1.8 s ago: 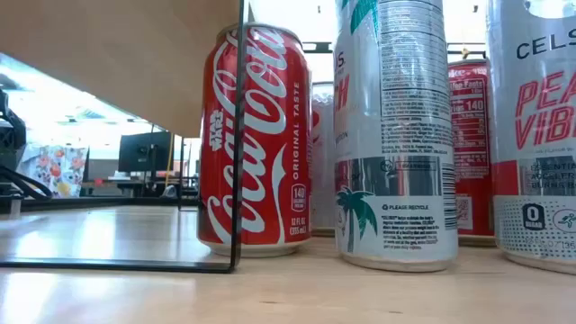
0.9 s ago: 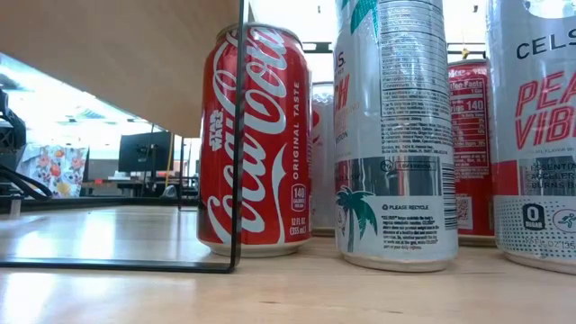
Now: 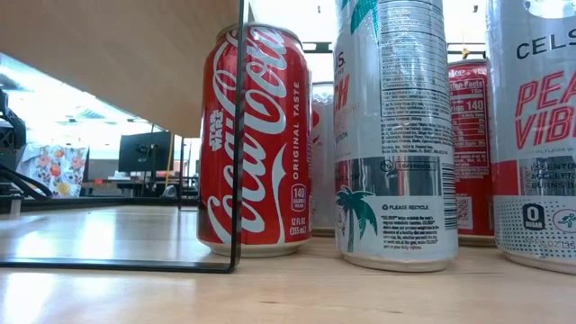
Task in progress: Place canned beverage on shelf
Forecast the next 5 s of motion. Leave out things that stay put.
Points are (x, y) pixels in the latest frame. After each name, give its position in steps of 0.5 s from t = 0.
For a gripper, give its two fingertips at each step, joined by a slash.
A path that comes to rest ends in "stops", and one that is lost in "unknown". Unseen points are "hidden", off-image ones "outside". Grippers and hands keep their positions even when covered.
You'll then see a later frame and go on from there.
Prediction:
black robot gripper: outside outside outside outside outside outside outside outside outside (327, 69)/(391, 64) (330, 94)/(398, 89)

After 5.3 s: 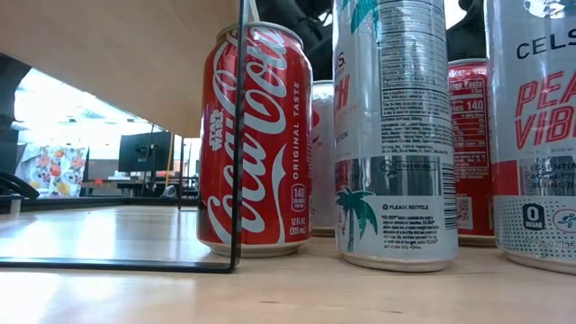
black robot gripper: (333, 99)/(400, 95) (337, 103)/(400, 98) (339, 103)/(400, 99) (340, 103)/(400, 99) (340, 103)/(400, 99) (341, 105)/(398, 100) (341, 106)/(395, 102) (342, 108)/(392, 103) (337, 95)/(383, 90) (311, 59)/(347, 63) (258, 31)/(293, 35)

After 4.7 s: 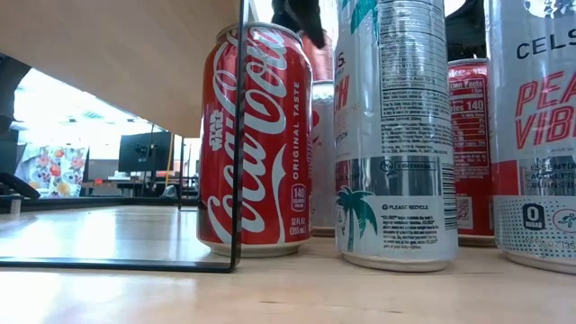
black robot gripper: (286, 43)/(321, 47) (239, 22)/(275, 27) outside outside outside outside outside (265, 40)/(308, 50) (303, 63)/(352, 64) (326, 81)/(378, 77) (327, 81)/(378, 79)

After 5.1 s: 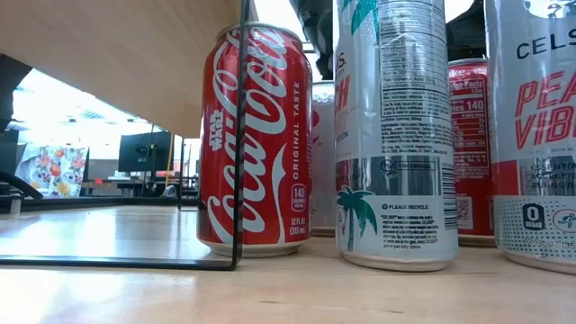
black robot gripper: (327, 81)/(378, 79) (324, 83)/(373, 79) (324, 74)/(367, 71) (324, 65)/(360, 63) (273, 30)/(311, 30) (243, 9)/(282, 11) outside outside outside outside outside

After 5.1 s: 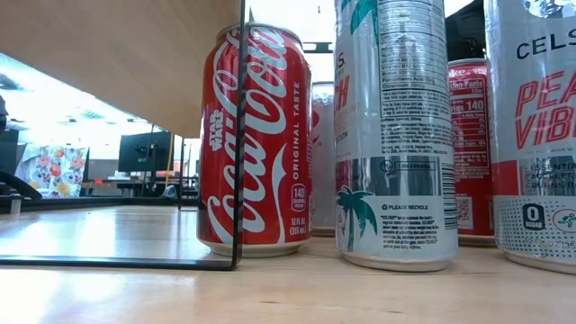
black robot gripper: outside outside outside outside outside outside outside (270, 2)/(324, 11) (331, 56)/(378, 45) (329, 81)/(383, 76) (320, 92)/(371, 88)

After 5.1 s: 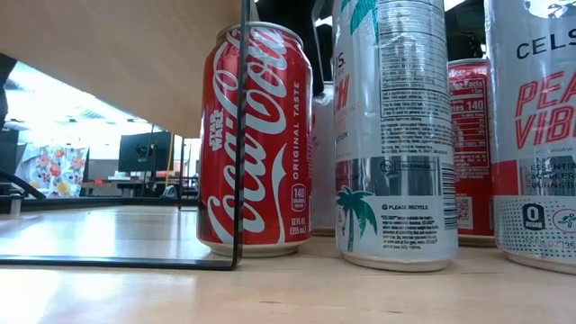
silver Diet Coke can: (328, 158) (332, 146) (337, 133) (343, 130) (342, 185) (344, 193) stops
black robot gripper: (319, 95)/(369, 90) (324, 87)/(372, 83) (330, 79)/(376, 76) (336, 68)/(380, 67) (338, 86)/(383, 79) (347, 93)/(391, 87) (389, 72)/(432, 69) (416, 62)/(457, 62) (382, 93)/(423, 93) (347, 124)/(388, 124) (320, 148)/(360, 148)

